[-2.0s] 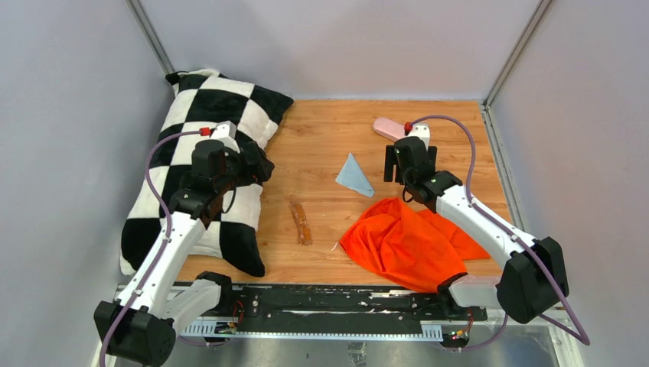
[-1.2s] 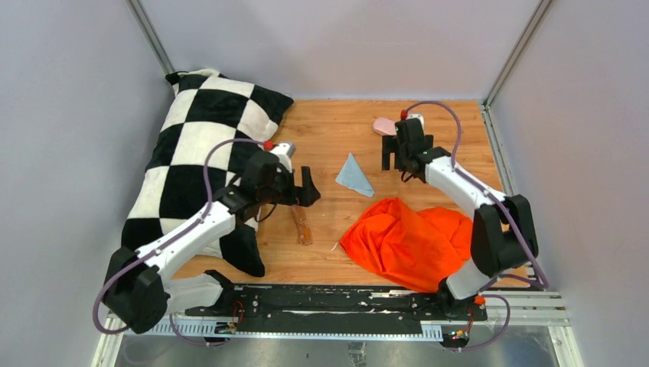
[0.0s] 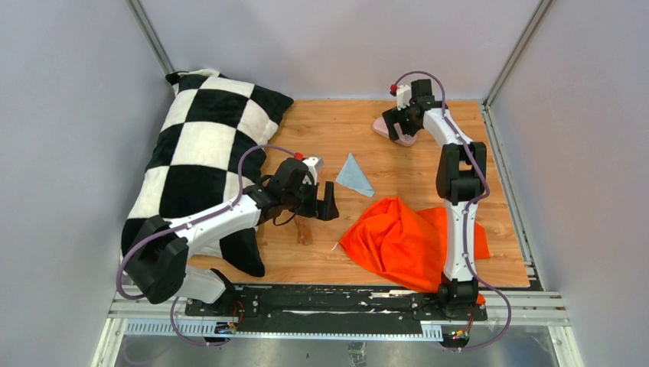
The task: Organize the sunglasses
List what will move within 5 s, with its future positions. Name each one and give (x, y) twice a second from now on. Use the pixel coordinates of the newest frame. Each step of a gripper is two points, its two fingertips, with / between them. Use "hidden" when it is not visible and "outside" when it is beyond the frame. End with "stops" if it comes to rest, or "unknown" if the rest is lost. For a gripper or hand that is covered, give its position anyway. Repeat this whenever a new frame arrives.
pink glasses case: (394, 132) (394, 138) (394, 161) (389, 161) (379, 153) (369, 145) (357, 146) (347, 150) (345, 151) (340, 153) (338, 147)
robot's left gripper: (315, 209)/(339, 214) (318, 211)/(342, 215) (316, 199)/(341, 202) (311, 199)/(336, 200) (305, 203)/(330, 203) (304, 178)/(322, 171) (332, 157)/(342, 152) (337, 149)/(343, 143) (337, 147)/(342, 141) stops
robot's right gripper: (391, 138)/(411, 129) (392, 141)/(406, 135) (391, 164)/(409, 168) (381, 170)/(404, 173) (385, 171)/(401, 170) (366, 148)/(375, 151) (355, 146)/(353, 153) (346, 153)/(343, 160) (344, 154)/(340, 161) stops

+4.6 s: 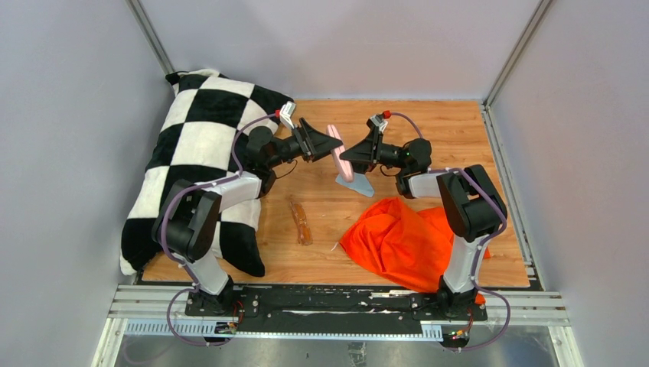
pink glasses case: (340, 153) (338, 145) (337, 139) stops
robot's left gripper: (338, 148)/(341, 142) (335, 143)/(335, 138) (330, 137)/(328, 132) (328, 138)/(326, 134) (326, 141)/(325, 142) (326, 141)/(325, 142) (326, 142)/(324, 142) (325, 141)/(324, 142) (323, 144)/(323, 147) (323, 147)/(323, 151) (324, 148)/(324, 153)
robot's right gripper: (339, 156)/(336, 163) (340, 148)/(336, 157) (342, 136)/(336, 148) (343, 133)/(336, 146) stops

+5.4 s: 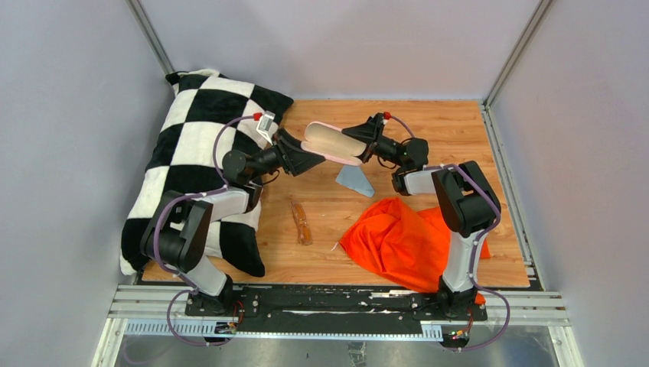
pink glasses case: (334, 143) (343, 162) (345, 167) (352, 173) (354, 176) (354, 176) (358, 174) (374, 163) (389, 152) (379, 154) (371, 152)
robot's left gripper: (324, 151)/(325, 158) (332, 166)/(329, 177) (334, 171)/(330, 180) (340, 176)/(335, 183) (342, 179)/(337, 185) (343, 179)/(337, 185) (346, 174)/(338, 182) (341, 163)/(342, 171) (316, 167)/(332, 174) (281, 179)/(307, 182) (279, 184)/(305, 186)
robot's right gripper: (342, 131)/(335, 145) (354, 119)/(344, 135) (385, 119)/(375, 132) (373, 150)/(376, 150) (362, 171)/(363, 169) (362, 171)/(362, 170) (364, 172)/(364, 172) (384, 161)/(387, 161) (409, 149)/(412, 149) (388, 148)/(391, 147) (376, 143)/(378, 141)

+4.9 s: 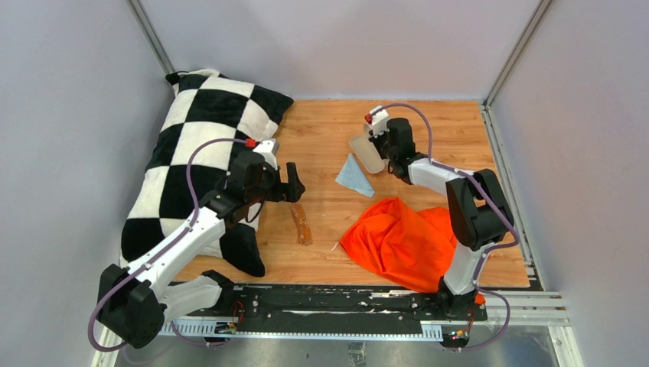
light blue cleaning cloth: (354, 177) (354, 177) (354, 177) (354, 177) (354, 177) (354, 179) (354, 179) (349, 188) (343, 189) stops
robot's left gripper: (277, 185)/(304, 187) (279, 184)/(305, 186) (269, 183)/(296, 182) (265, 182)/(293, 178) (262, 185)/(289, 178) (263, 189)/(289, 181) (263, 189)/(290, 181) (269, 191)/(294, 184) (277, 195)/(301, 188) (281, 198)/(305, 192) (283, 198)/(306, 192)
robot's right gripper: (380, 141)/(382, 140) (371, 146)/(379, 139) (378, 130)/(391, 121) (354, 156)/(369, 148) (344, 182)/(350, 181) (340, 180)/(347, 178) (344, 183)/(346, 182) (338, 190)/(338, 190) (338, 190)/(338, 190) (360, 173)/(360, 173) (347, 183)/(351, 182)

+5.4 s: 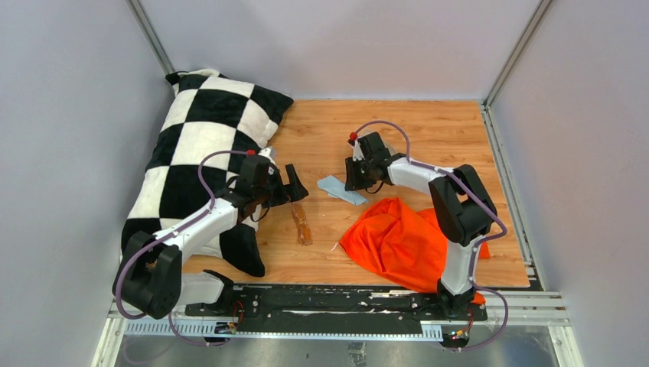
robot's left gripper: (283, 198)/(307, 192) (284, 198)/(308, 192) (285, 199)/(308, 193) (285, 199)/(308, 193) (285, 199)/(308, 193) (285, 200)/(308, 194) (285, 199)/(309, 193) (285, 199)/(309, 193) (286, 198)/(310, 192) (293, 197)/(315, 188) (305, 192)/(324, 179)

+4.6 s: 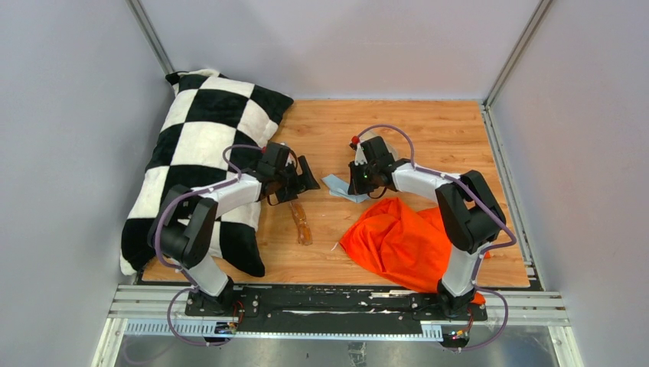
light blue cleaning cloth: (346, 188) (346, 188) (346, 188) (346, 188) (344, 188) (335, 185) (328, 196) (328, 200) (329, 194) stops
robot's left gripper: (297, 196)/(319, 186) (305, 190)/(322, 177) (312, 188)/(324, 176) (318, 187)/(327, 178) (324, 179)/(324, 179) (317, 158)/(317, 157) (312, 183)/(312, 183) (320, 183)/(320, 183) (319, 173)/(319, 173) (318, 174)/(318, 174) (316, 179)/(317, 179)
robot's right gripper: (349, 192)/(349, 192) (348, 192)/(348, 192) (348, 192)/(348, 192) (348, 190)/(348, 190) (348, 191)/(348, 191) (343, 176)/(343, 176) (336, 187)/(336, 187) (341, 190)/(341, 190) (346, 172)/(346, 172) (345, 170)/(345, 170) (344, 178)/(344, 178)

